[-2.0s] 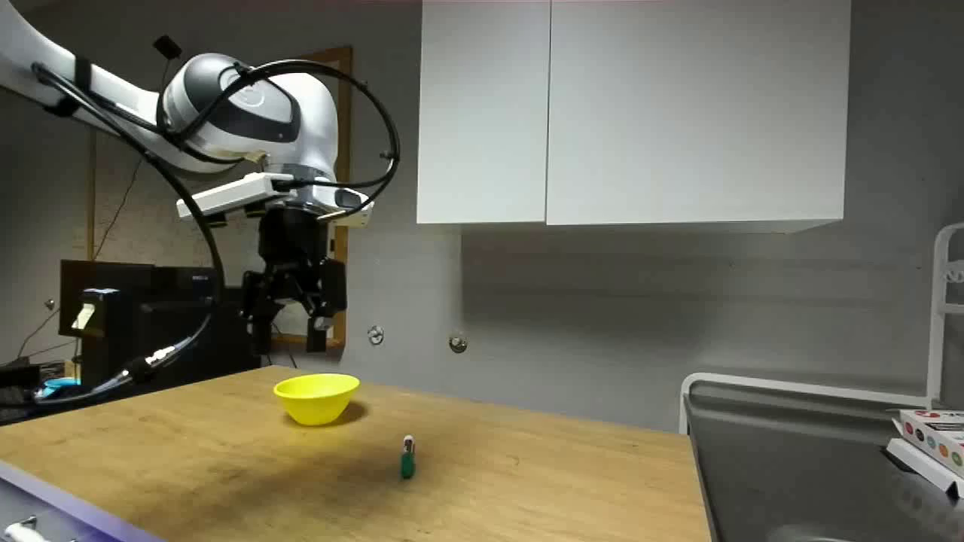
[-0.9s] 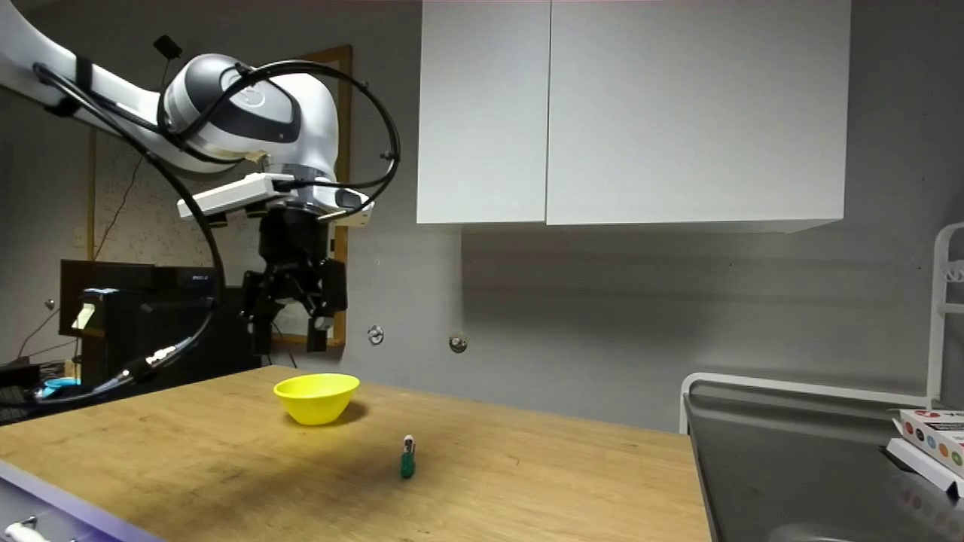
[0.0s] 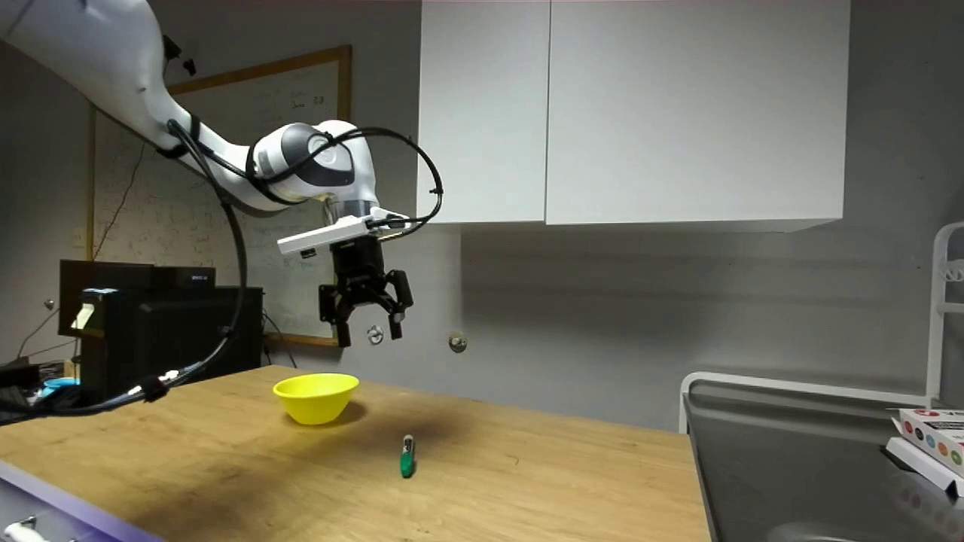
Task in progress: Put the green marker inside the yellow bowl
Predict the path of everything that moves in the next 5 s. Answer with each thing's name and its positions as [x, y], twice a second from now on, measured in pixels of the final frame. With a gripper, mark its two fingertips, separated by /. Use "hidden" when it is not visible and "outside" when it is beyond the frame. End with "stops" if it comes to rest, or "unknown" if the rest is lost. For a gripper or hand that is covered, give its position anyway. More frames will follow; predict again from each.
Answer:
green marker: [408, 456] [408, 456] [408, 456] [408, 456] [408, 456] [408, 456] [413, 456] [421, 436] [425, 391] [407, 355] [384, 336]
gripper: [396, 339]/[348, 347] [406, 349]/[359, 357] [430, 394]/[382, 397] [433, 423]/[385, 420] [429, 444]/[381, 439] [429, 453]/[385, 449] [423, 454]/[407, 453] [426, 450]/[416, 449] [441, 395]/[431, 396] [425, 344]/[416, 345] [406, 323]/[399, 323]

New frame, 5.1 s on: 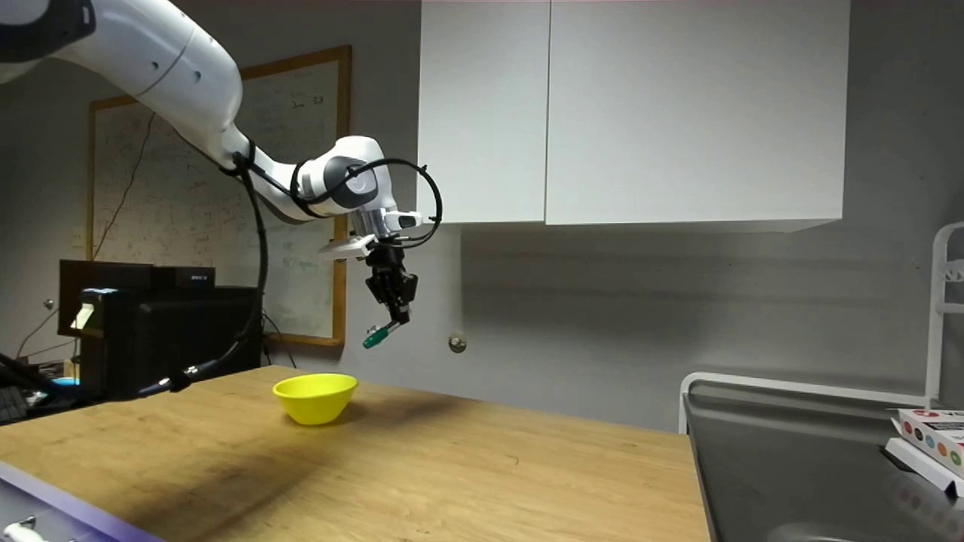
green marker: [381, 334] [365, 334] [318, 349] [299, 365] [328, 372] [344, 379] [348, 383] [350, 383] [351, 381] [339, 389] [336, 394]
gripper: [405, 322]/[398, 322] [392, 324]/[388, 323] [345, 336]/[340, 336] [321, 353]/[316, 354] [348, 358]/[343, 360] [364, 364]/[359, 366] [368, 372]/[363, 373] [372, 367]/[367, 368] [374, 364]/[370, 365] [374, 362]/[364, 365] [372, 356]/[353, 364]

